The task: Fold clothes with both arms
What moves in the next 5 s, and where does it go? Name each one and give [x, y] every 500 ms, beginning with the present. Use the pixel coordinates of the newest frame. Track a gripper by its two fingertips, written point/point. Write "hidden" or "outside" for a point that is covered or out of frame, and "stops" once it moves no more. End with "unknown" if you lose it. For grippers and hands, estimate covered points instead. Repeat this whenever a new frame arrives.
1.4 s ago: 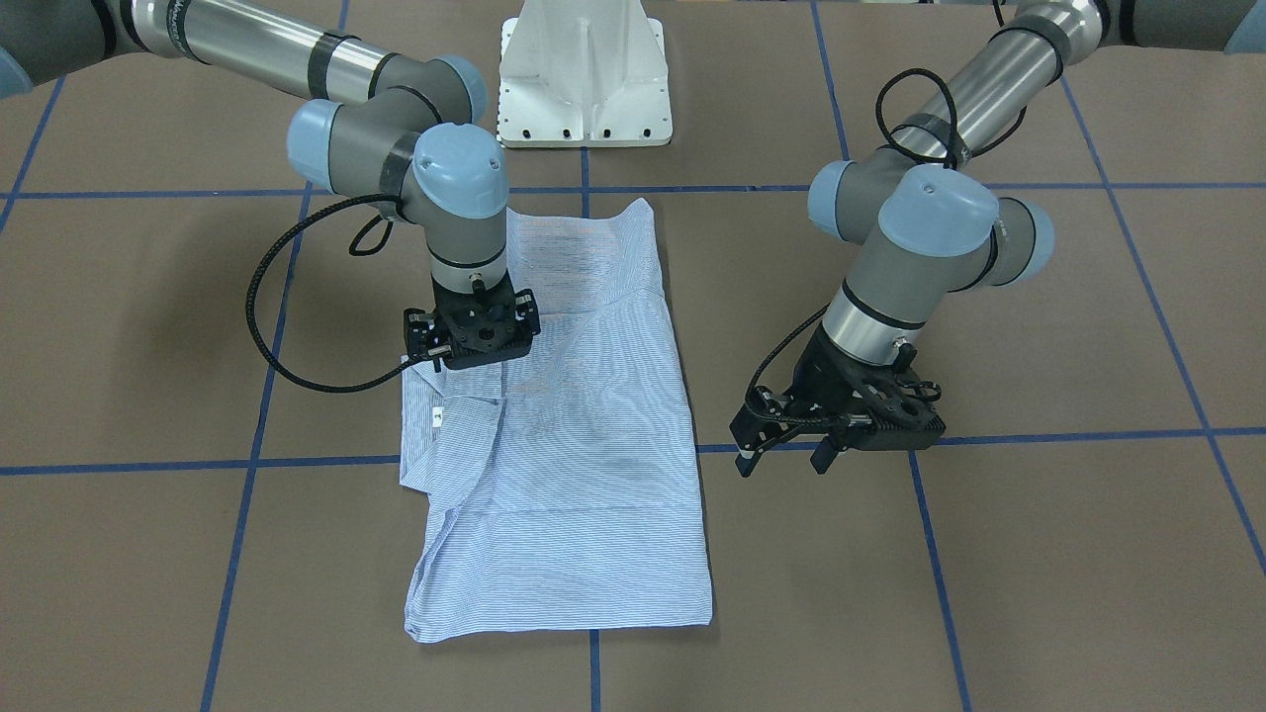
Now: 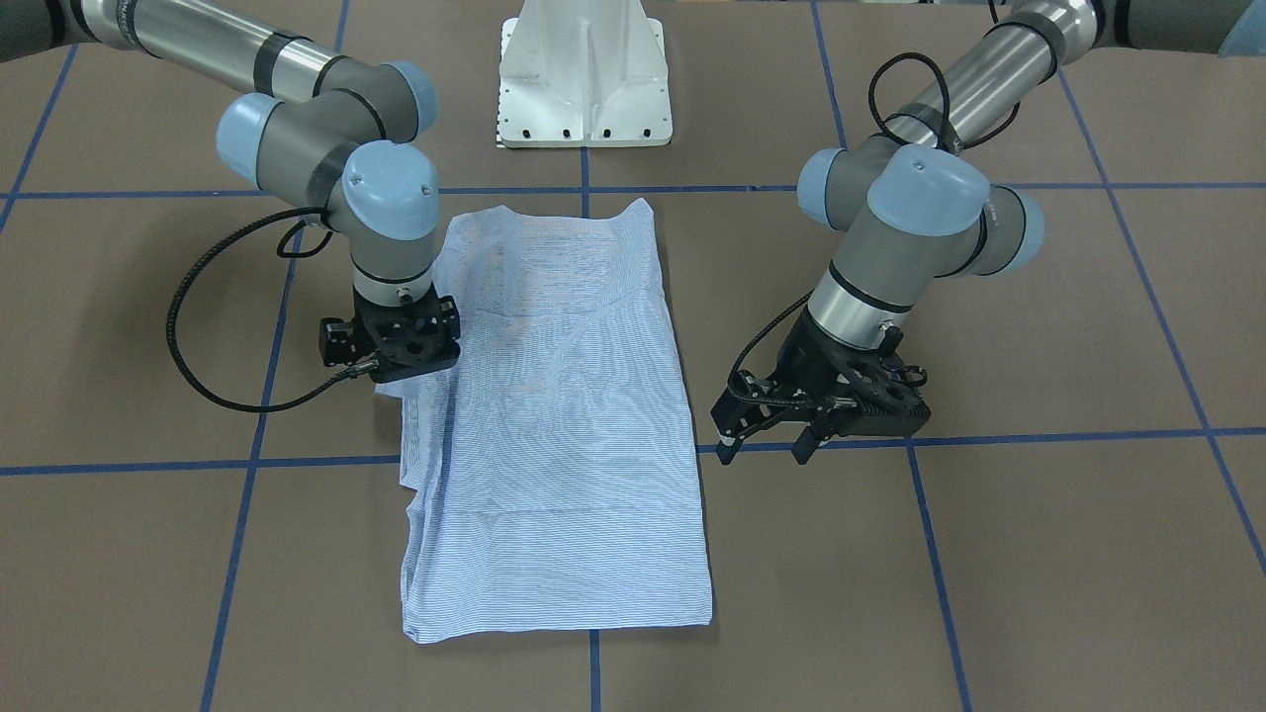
robot's left gripper: [794, 462]/[724, 462] [785, 455]/[715, 455] [737, 385]/[674, 384] [683, 268]/[627, 266] [665, 232]/[614, 235] [650, 233]/[612, 238] [656, 243]/[625, 247] [673, 241]/[628, 249] [661, 225]/[617, 232] [656, 223]/[617, 229] [638, 231]/[635, 232]
robot's right gripper: [431, 358]/[360, 374] [383, 352]/[310, 370] [405, 314]/[330, 336] [416, 273]/[340, 296] [425, 259]/[349, 281] stops

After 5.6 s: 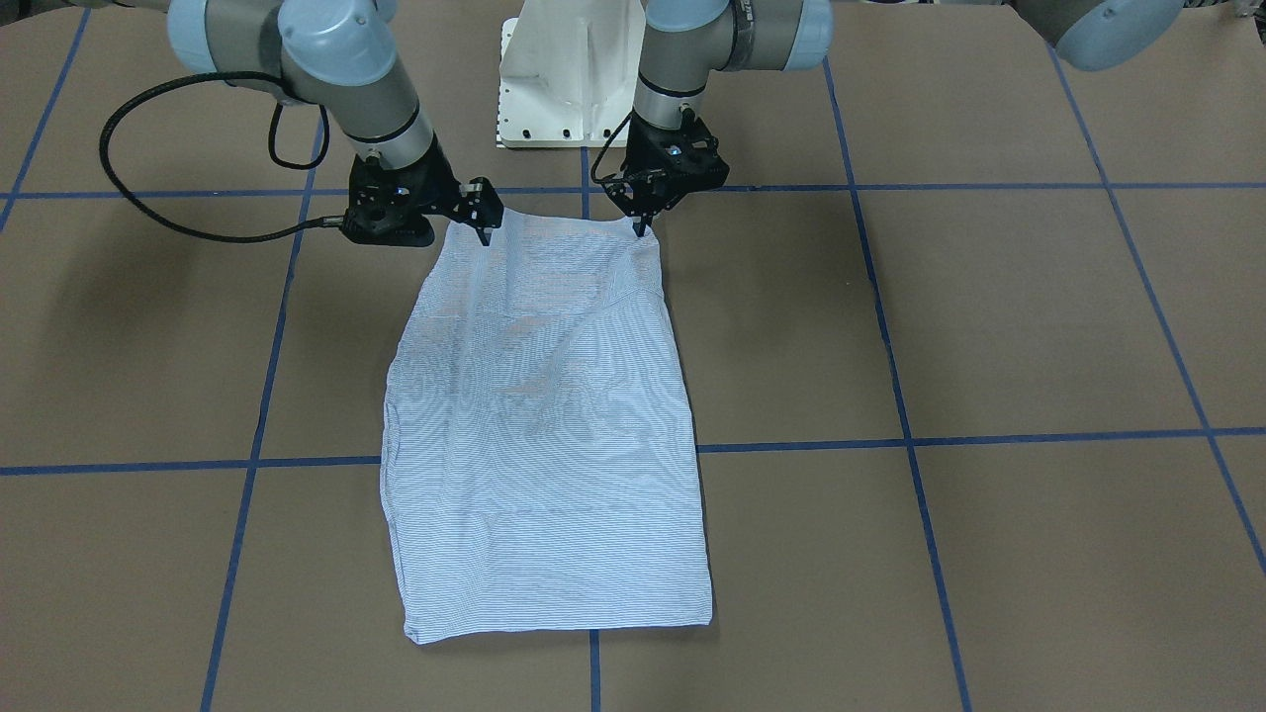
robot's left gripper: [639, 236]/[639, 236] [641, 238]/[640, 238] [642, 239]/[641, 239] [641, 238]/[640, 239] [641, 238]/[640, 238] [641, 238]/[640, 238] [641, 239]/[640, 239] [642, 240]/[641, 240] [643, 241]/[643, 241] [644, 241]/[643, 241] [631, 210]/[630, 210]
robot's right gripper: [479, 244]/[410, 241] [514, 232]/[452, 218] [509, 240]/[450, 222] [505, 247]/[447, 227] [507, 237]/[450, 219] [507, 235]/[451, 216] [507, 237]/[452, 218] [500, 238]/[459, 224] [481, 236]/[476, 234] [482, 235]/[480, 234] [481, 209]/[479, 209]

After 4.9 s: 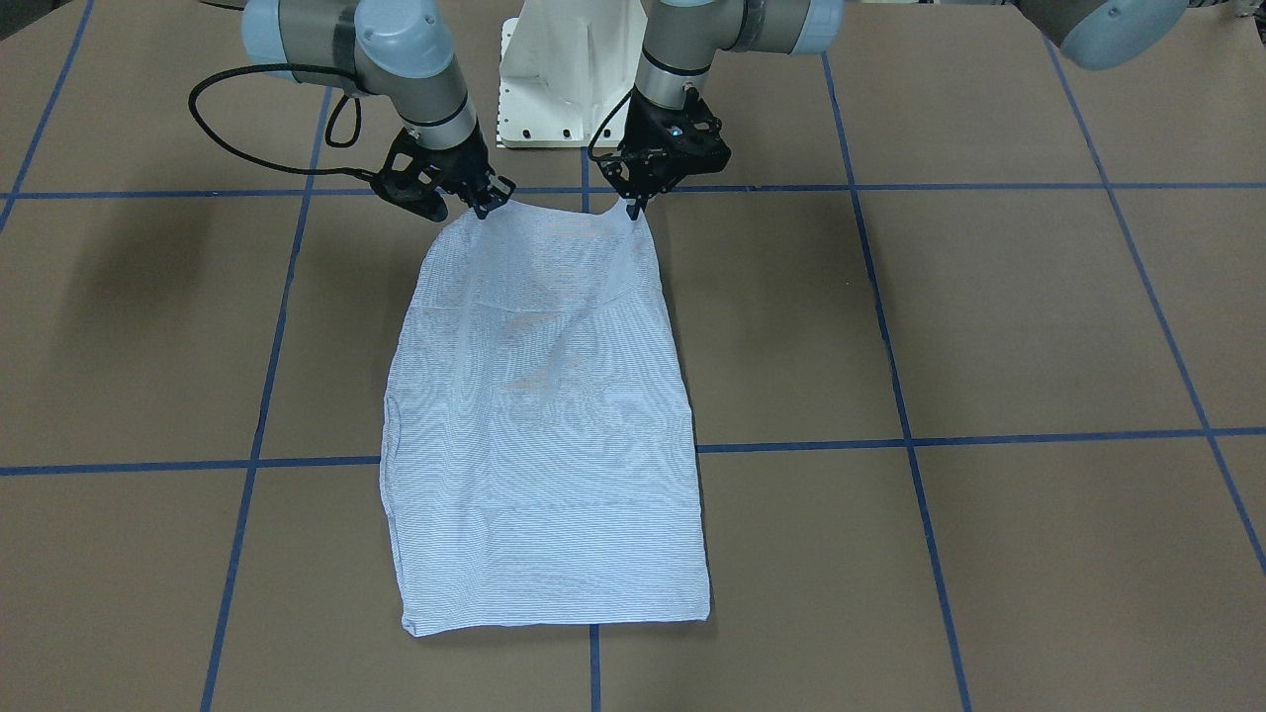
light blue striped shirt: [546, 425] [543, 363] [543, 332] [545, 306] [546, 291] [548, 313] [552, 342] [556, 360] [560, 372] [563, 381] [565, 384]
robot's left gripper: [635, 223]/[634, 223] [628, 156]/[628, 156] [641, 86]/[640, 86] [645, 79]/[644, 79] [658, 158]/[657, 158] [645, 256]/[644, 256] [652, 340]/[651, 341] [666, 391]/[665, 391] [671, 423]/[670, 423] [669, 457]/[665, 458] [731, 473]/[680, 495]
robot's right gripper: [484, 219]/[482, 218] [467, 157]/[465, 156] [459, 76]/[457, 75] [438, 89]/[436, 89] [456, 179]/[453, 178] [442, 245]/[440, 243] [453, 313]/[451, 311] [464, 372]/[462, 371] [472, 410]/[470, 409] [480, 426]/[463, 416] [508, 441]/[449, 410]

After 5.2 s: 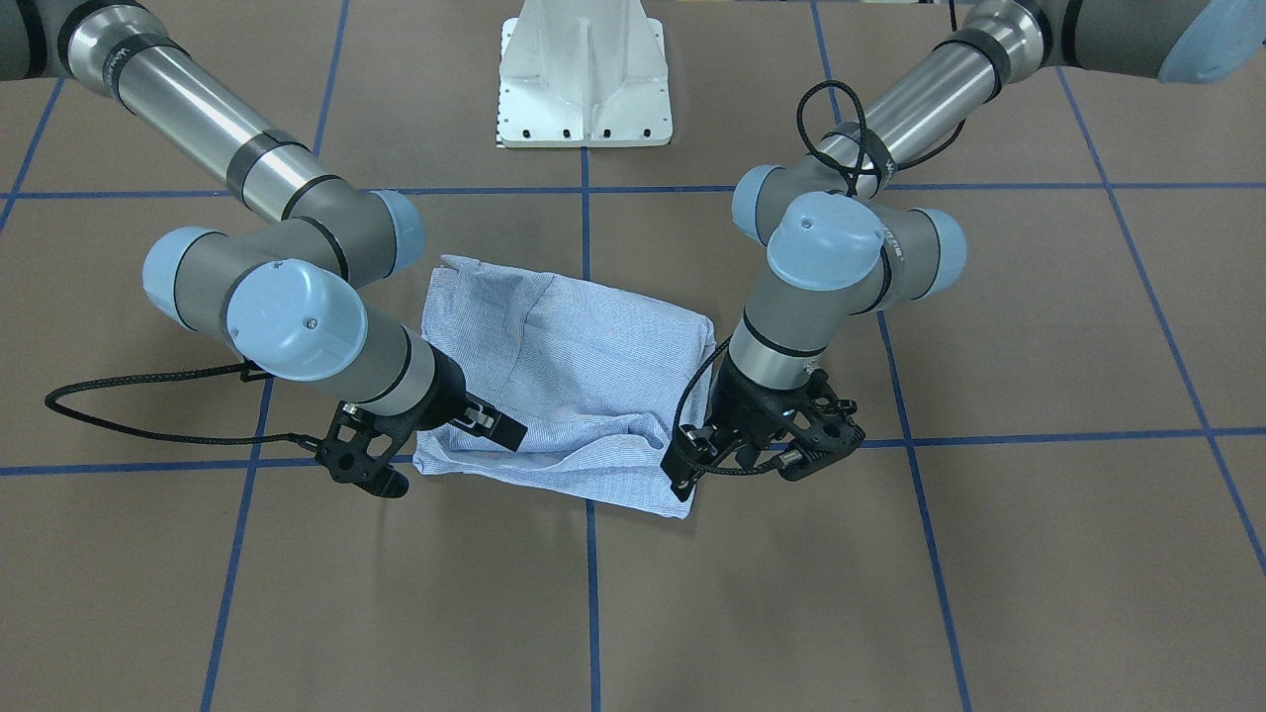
robot's left gripper: [747, 469]/[686, 497] [790, 476]/[730, 504] [807, 478]/[747, 506] [821, 472]/[762, 499] [859, 445]/[793, 461] [946, 370]/[870, 372] [1109, 342]/[1021, 338] outside/[1213, 297] outside outside outside
robot's right gripper: [518, 433]/[456, 403] [566, 394]/[504, 373] [584, 434]/[521, 413] [560, 504]/[491, 482] [512, 540]/[434, 522] [321, 521]/[227, 516] [60, 483]/outside outside outside outside outside

